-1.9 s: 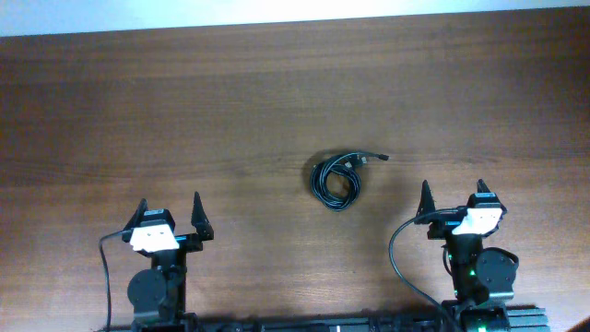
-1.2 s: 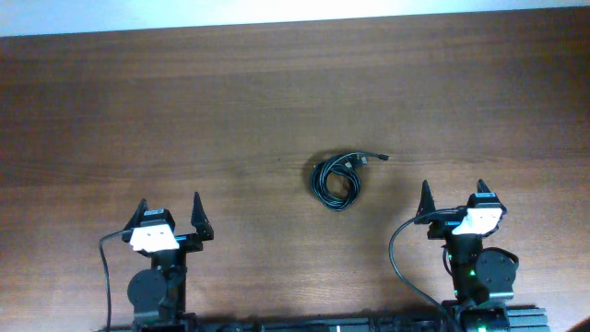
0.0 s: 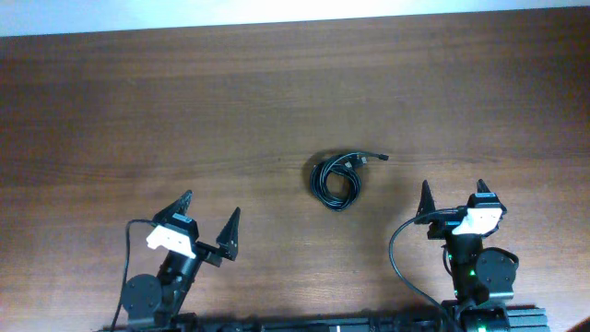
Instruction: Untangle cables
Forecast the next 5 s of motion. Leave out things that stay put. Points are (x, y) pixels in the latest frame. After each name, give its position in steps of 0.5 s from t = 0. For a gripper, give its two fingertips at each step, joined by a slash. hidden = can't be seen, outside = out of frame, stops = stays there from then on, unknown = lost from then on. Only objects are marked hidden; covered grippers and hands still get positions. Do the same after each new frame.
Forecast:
black cable bundle: (339, 179) (339, 179) (339, 179) (342, 179) (347, 180) (349, 180) (353, 180) (317, 172) (275, 184) (270, 189) (270, 189)
robot's left gripper: (192, 192)/(237, 208) (188, 188)/(235, 204) (244, 165)/(282, 183) (303, 187)/(335, 197) (321, 184)/(329, 185) (295, 166)/(324, 166) (326, 175)/(344, 177) (319, 169)/(321, 169) (244, 195)/(247, 189) (243, 157)/(285, 170) (237, 172)/(262, 178)

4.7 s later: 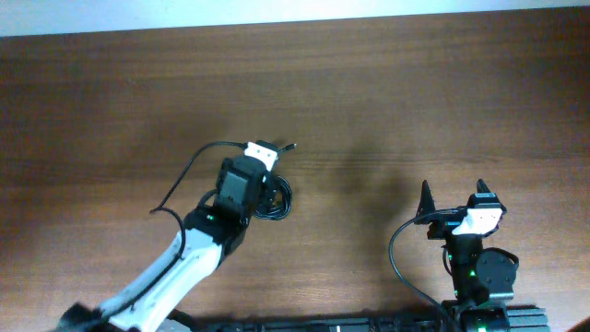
black cable bundle: (270, 189) (270, 189) (268, 188) (274, 184) (287, 184) (302, 184) (313, 187) (318, 196) (322, 205) (319, 196) (319, 195)
robot's left gripper: (240, 161)/(271, 173) (242, 168)/(264, 173) (252, 171)/(253, 171) (256, 157)/(257, 157) (270, 152)/(271, 152) (312, 157)/(313, 158) (314, 153)/(314, 153) (328, 177)/(329, 178) (331, 199)/(332, 200) (266, 175)/(306, 195) (285, 202)/(303, 190)
robot's right gripper: (425, 182)/(475, 181) (425, 182)/(475, 181) (425, 182)/(475, 181) (425, 182)/(475, 181) (396, 193)/(425, 186) (369, 208)/(383, 199) (320, 204)/(322, 203) (324, 205)/(324, 205) (322, 212)/(322, 212) (328, 201)/(328, 202) (328, 202)/(328, 203)

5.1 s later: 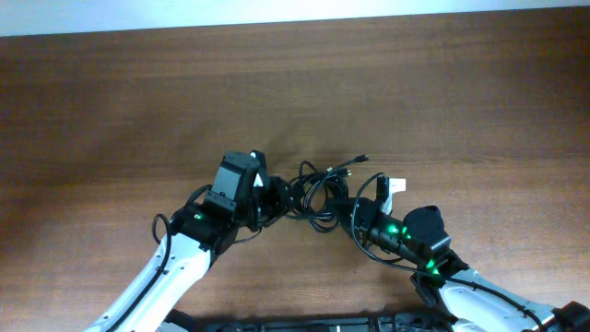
black cable bundle: (319, 195) (319, 195) (320, 196) (306, 193) (296, 192) (300, 179) (294, 152) (294, 150) (295, 148) (293, 152) (289, 161)
robot's left gripper: (290, 201)/(302, 192) (295, 202)/(303, 196) (299, 206)/(308, 199) (282, 185)/(284, 184) (283, 206)/(283, 204) (287, 188)/(288, 187) (265, 111)/(265, 110) (257, 125)/(257, 124) (288, 136)/(288, 136) (277, 115)/(277, 115) (268, 138)/(268, 138)
robot's right gripper: (328, 202)/(328, 204) (328, 203)/(328, 204) (328, 203)/(328, 205) (322, 205)/(337, 209) (307, 217)/(318, 212) (314, 205)/(314, 204) (340, 177)/(340, 177) (305, 180)/(325, 175) (298, 168)/(300, 169) (302, 205)/(315, 209) (281, 201)/(294, 210)

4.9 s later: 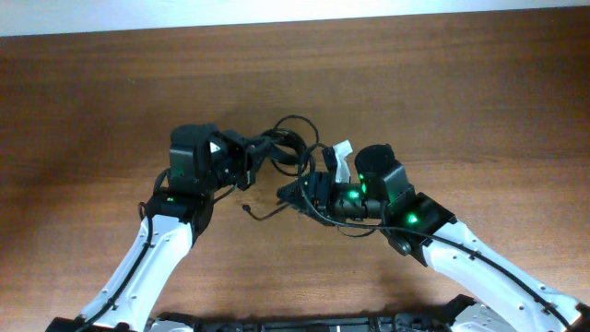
black cable bundle: (289, 160) (290, 163) (295, 157) (298, 159) (303, 161) (292, 167) (283, 175) (285, 158) (291, 128) (299, 134) (302, 135)
robot's left gripper: (269, 140)/(269, 140) (266, 150)/(266, 150) (276, 145)/(276, 145) (276, 157)/(276, 157) (284, 151)/(284, 151) (273, 116)/(273, 116) (257, 135)/(257, 135) (263, 105)/(263, 105) (260, 94)/(260, 94) (280, 101)/(280, 101) (272, 93)/(272, 93)
robot's right gripper: (279, 195)/(291, 204) (267, 182)/(276, 186) (276, 170)/(291, 185) (299, 157)/(312, 179) (301, 168)/(301, 169) (320, 226)/(321, 226) (296, 208)/(309, 205) (320, 225)/(345, 222) (298, 205)/(322, 179) (277, 161)/(311, 141) (326, 183)/(334, 180)

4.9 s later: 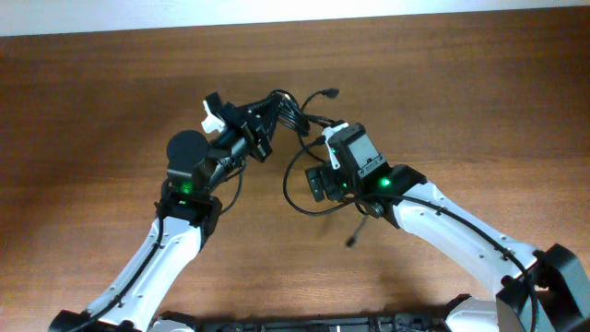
black cable bundle: (306, 136) (292, 129) (312, 132) (321, 133) (305, 139) (298, 156) (298, 171) (299, 184) (242, 171) (249, 118) (256, 149)
robot's left gripper: (279, 96)/(279, 96) (248, 87)/(248, 87) (281, 93)/(281, 93) (286, 95)/(286, 95) (270, 91)/(270, 91) (265, 105)/(265, 105) (247, 108)/(247, 108) (274, 135)/(274, 135) (196, 115)/(196, 115) (235, 78)/(235, 78) (259, 103)/(259, 103)
robot's right gripper: (313, 177)/(349, 162) (332, 225)/(332, 225) (274, 192)/(300, 166) (282, 159)/(312, 127) (289, 210)/(289, 210) (303, 234)/(303, 233) (308, 233)/(308, 233) (262, 189)/(262, 189) (302, 199)/(302, 198) (299, 206)/(328, 167) (299, 206)/(329, 168)

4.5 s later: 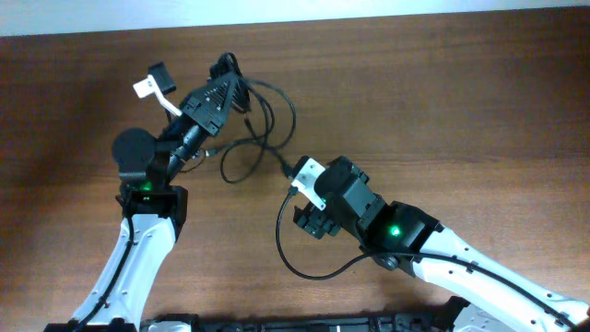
black cable bundle: (249, 118) (256, 149) (263, 180) (274, 205) (268, 204) (240, 195) (251, 183) (268, 185) (294, 180) (314, 173) (308, 180)
robot's left gripper: (235, 78)/(235, 78) (259, 103)/(259, 103) (276, 154)/(276, 154) (303, 173)/(303, 173) (303, 169)/(303, 169) (248, 157)/(248, 157) (249, 165)/(249, 165) (289, 170)/(289, 170) (284, 157)/(287, 166) (298, 150)/(324, 163) (299, 144)/(325, 148)
robot's right gripper: (299, 206)/(328, 167) (299, 206)/(329, 168) (299, 206)/(329, 168) (299, 206)/(329, 168) (293, 213)/(322, 173) (278, 200)/(307, 173) (286, 188)/(300, 161) (278, 174)/(285, 156) (316, 150)/(317, 150) (332, 159)/(332, 160) (314, 178)/(314, 178)

